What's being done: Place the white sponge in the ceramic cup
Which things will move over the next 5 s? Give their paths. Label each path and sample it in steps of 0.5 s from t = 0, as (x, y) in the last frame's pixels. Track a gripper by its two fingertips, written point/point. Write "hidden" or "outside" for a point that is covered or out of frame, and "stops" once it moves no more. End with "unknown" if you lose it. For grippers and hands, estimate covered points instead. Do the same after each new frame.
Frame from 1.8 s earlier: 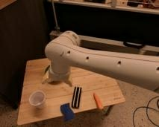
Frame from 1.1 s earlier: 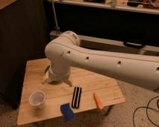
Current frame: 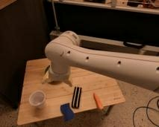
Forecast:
robot's right gripper: (68, 86)/(44, 85) (68, 86)/(44, 85) (69, 92)/(45, 93) (70, 97)/(47, 99) (70, 97)/(47, 102) (70, 96)/(50, 107) (71, 98)/(51, 109) (71, 102)/(52, 112) (70, 103)/(52, 112) (69, 106)/(51, 114) (68, 107)/(51, 115)

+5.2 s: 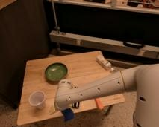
blue wavy sponge: (67, 112) (67, 112) (67, 112) (67, 112) (66, 112) (66, 112) (64, 105) (48, 86) (32, 83) (30, 89) (33, 93)
robot's right gripper: (68, 107)/(50, 115) (68, 108)/(50, 115) (71, 107)/(54, 114) (72, 106)/(55, 113) (67, 108)/(57, 112) (67, 107)/(57, 111) (63, 95)/(53, 99) (47, 79)/(35, 83) (29, 76)/(17, 83) (29, 83)/(18, 90) (31, 86)/(20, 94)

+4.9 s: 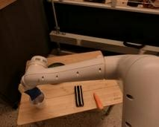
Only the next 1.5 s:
blue wavy sponge: (33, 92) (35, 97) (36, 97) (36, 98)
robot's right gripper: (31, 86)/(20, 93) (32, 89)/(21, 97) (32, 91)/(22, 99) (34, 89)/(21, 100)

